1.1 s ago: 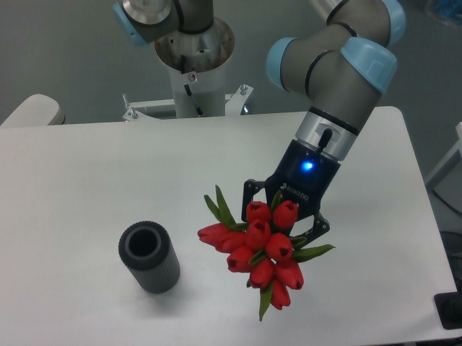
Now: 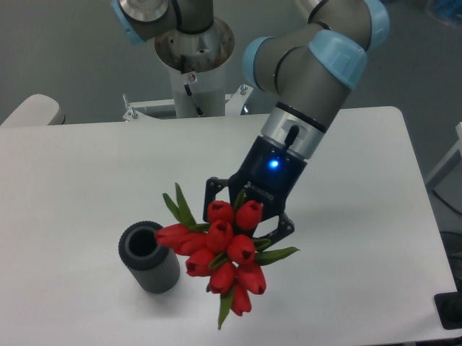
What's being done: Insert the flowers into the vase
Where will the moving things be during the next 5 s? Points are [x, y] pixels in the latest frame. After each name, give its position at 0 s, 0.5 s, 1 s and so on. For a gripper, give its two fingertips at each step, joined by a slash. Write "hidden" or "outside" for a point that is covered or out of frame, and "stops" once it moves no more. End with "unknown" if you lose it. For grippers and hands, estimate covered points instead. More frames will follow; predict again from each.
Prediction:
red tulip bouquet: [224, 251] [183, 246] [126, 226] [94, 227] [80, 228] [79, 229] [77, 231] [78, 234] [78, 236] [83, 241] [93, 245]
gripper: [229, 265]/[211, 255] [185, 263]/[167, 251] [132, 247]/[114, 233] [97, 250]/[80, 235] [98, 253]/[82, 238] [100, 254]/[86, 240] [97, 253]/[83, 239] [100, 253]/[87, 239] [95, 252]/[83, 238] [101, 258]/[89, 244] [112, 264]/[100, 250]

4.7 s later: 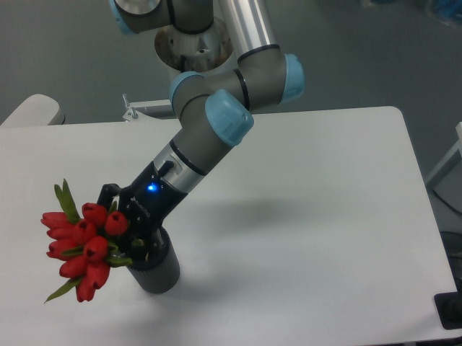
red tulip bouquet: [86, 243] [99, 247] [115, 250] [127, 251] [133, 247] stops
gripper: [105, 260]/[93, 246] [116, 265]/[103, 249] [141, 271]/[113, 237] [151, 271]/[119, 234] [157, 266]/[127, 229] [177, 264]/[147, 229] [215, 258]/[181, 226] [273, 258]/[231, 230] [331, 280]/[282, 255] [379, 300]/[327, 276] [399, 297]/[351, 268]

